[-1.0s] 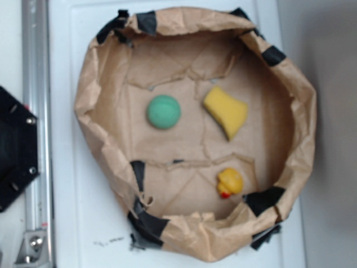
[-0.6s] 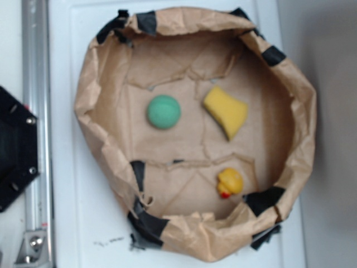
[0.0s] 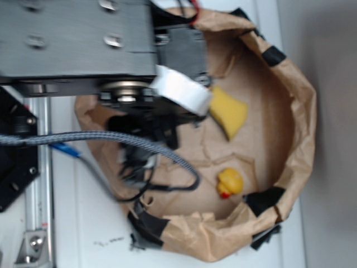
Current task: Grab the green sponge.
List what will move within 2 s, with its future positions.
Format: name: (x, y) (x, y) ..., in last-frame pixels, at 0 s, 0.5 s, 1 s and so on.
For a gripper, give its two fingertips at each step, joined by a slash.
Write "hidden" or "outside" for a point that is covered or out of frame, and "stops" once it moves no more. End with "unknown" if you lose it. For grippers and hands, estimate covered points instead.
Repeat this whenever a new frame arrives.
black robot gripper: (137, 123)/(146, 84) (207, 125)/(216, 88) (234, 126)/(243, 87) (226, 122)/(236, 77) (219, 118)/(229, 67)

